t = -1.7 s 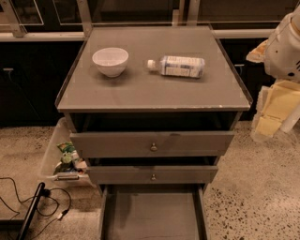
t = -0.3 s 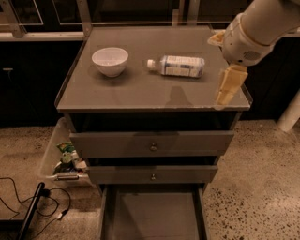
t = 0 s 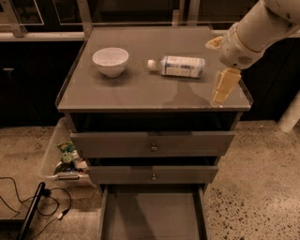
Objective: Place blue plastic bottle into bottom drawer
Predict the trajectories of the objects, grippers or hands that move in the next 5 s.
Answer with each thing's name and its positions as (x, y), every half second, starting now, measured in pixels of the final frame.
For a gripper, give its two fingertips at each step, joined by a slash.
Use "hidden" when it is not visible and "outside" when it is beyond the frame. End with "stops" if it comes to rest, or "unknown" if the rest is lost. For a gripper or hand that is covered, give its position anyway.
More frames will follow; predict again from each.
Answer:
blue-labelled plastic bottle: (179, 67) (179, 67) (179, 67) (179, 67) (179, 67) (179, 67) (179, 67) (178, 67) (178, 68) (183, 64) (189, 61)
robot gripper with yellow fingers: (206, 45)/(215, 105) (204, 47)/(213, 105) (202, 45)/(210, 99) (200, 41)/(206, 92) (198, 37)/(203, 84) (191, 40)/(196, 85) (184, 44)/(190, 86) (181, 51)/(186, 87) (178, 59)/(181, 81) (184, 55)/(186, 77) (189, 51)/(191, 72)

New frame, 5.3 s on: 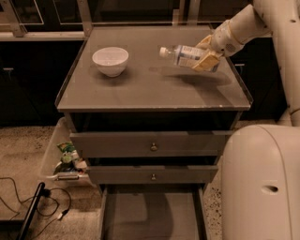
blue-labelled plastic bottle: (192, 58) (217, 32) (241, 6) (226, 30) (214, 80) (209, 89) (194, 119) (182, 149) (179, 165) (177, 173) (174, 187)
robot gripper with yellow fingers: (193, 49)/(195, 69) (218, 24)/(216, 46) (242, 0)/(238, 23) (234, 17)/(225, 54) (223, 66)/(217, 102) (218, 76)/(212, 111) (203, 107)/(197, 138) (191, 139)/(186, 167) (187, 156)/(182, 181) (184, 165)/(180, 188) (182, 179)/(179, 201)

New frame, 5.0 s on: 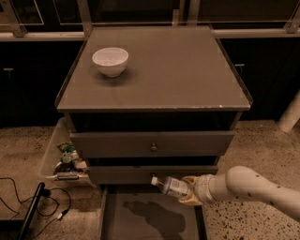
blue-labelled plastic bottle: (174, 187) (173, 195) (170, 201) (165, 207) (161, 212) (158, 216) (157, 217) (157, 218) (157, 221) (158, 223) (160, 220)
robot gripper with yellow fingers: (182, 179)/(179, 201) (180, 186)/(178, 208) (177, 193)/(175, 213) (172, 199)/(171, 218) (168, 204)/(167, 223) (163, 208)/(162, 226) (162, 210)/(161, 227) (162, 210)/(161, 228) (162, 212)/(162, 232) (166, 204)/(167, 238) (171, 199)/(174, 238)

